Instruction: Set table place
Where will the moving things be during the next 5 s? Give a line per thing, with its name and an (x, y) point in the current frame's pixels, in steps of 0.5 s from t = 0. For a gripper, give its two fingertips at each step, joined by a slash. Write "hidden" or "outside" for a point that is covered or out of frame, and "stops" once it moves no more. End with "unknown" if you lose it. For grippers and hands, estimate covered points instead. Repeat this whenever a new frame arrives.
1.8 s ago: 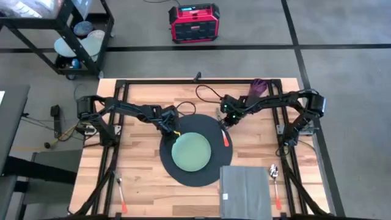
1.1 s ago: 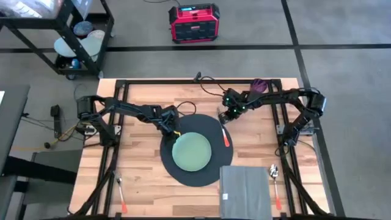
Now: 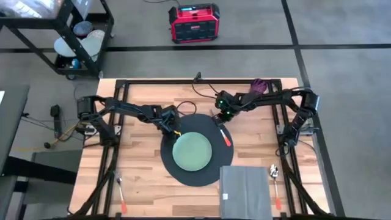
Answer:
right gripper: (213, 120)/(218, 124) (214, 124)/(218, 128) (217, 125)/(221, 130) (213, 130)/(218, 135) (216, 128)/(221, 133) (218, 130)/(224, 135) (220, 134)/(226, 139) (220, 137)/(226, 141) (220, 138)/(226, 142) (221, 140)/(227, 144) (222, 142)/(228, 146)

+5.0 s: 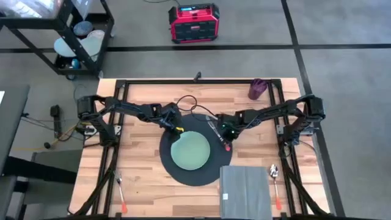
knife with orange handle: (218, 134) (217, 139) (216, 140) (216, 139) (216, 139) (216, 139) (216, 139) (215, 141) stops
right gripper: (222, 142)/(228, 146) (219, 148)/(224, 152) (220, 149)/(225, 152) (221, 147)/(225, 151) (220, 147)/(225, 151) (219, 147)/(224, 150) (219, 147)/(224, 150) (217, 148)/(223, 151) (216, 149)/(221, 153) (215, 146)/(220, 149) (215, 144)/(220, 147)

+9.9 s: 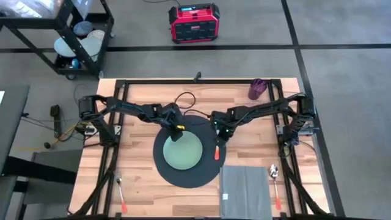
right gripper: (216, 144)/(221, 146) (216, 144)/(221, 146) (216, 144)/(221, 146) (216, 144)/(221, 146) (215, 142)/(221, 144) (215, 140)/(220, 143) (214, 137)/(220, 140) (214, 128)/(219, 132) stops

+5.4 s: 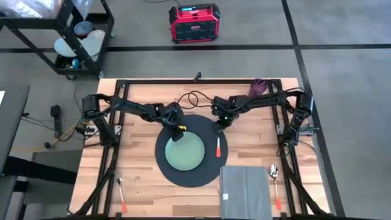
knife with orange handle: (219, 138) (219, 138) (220, 141) (222, 145) (223, 147) (223, 148) (223, 148) (223, 148) (223, 148) (219, 150) (217, 151)
right gripper: (214, 129)/(219, 133) (219, 113)/(224, 119) (216, 117)/(221, 122) (214, 121)/(218, 126) (212, 126)/(217, 131) (215, 133)/(221, 137) (218, 140)/(225, 143) (222, 147)/(230, 150) (226, 153)/(235, 156) (219, 151)/(229, 155) (219, 148)/(228, 152)

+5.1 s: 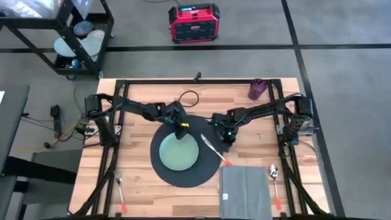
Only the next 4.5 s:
right gripper: (219, 148)/(228, 152) (221, 153)/(229, 156) (222, 158)/(231, 161) (223, 162)/(232, 164) (221, 159)/(231, 161) (220, 157)/(231, 158) (220, 159)/(233, 159) (221, 161)/(236, 160) (219, 163)/(233, 161) (217, 159)/(229, 158)

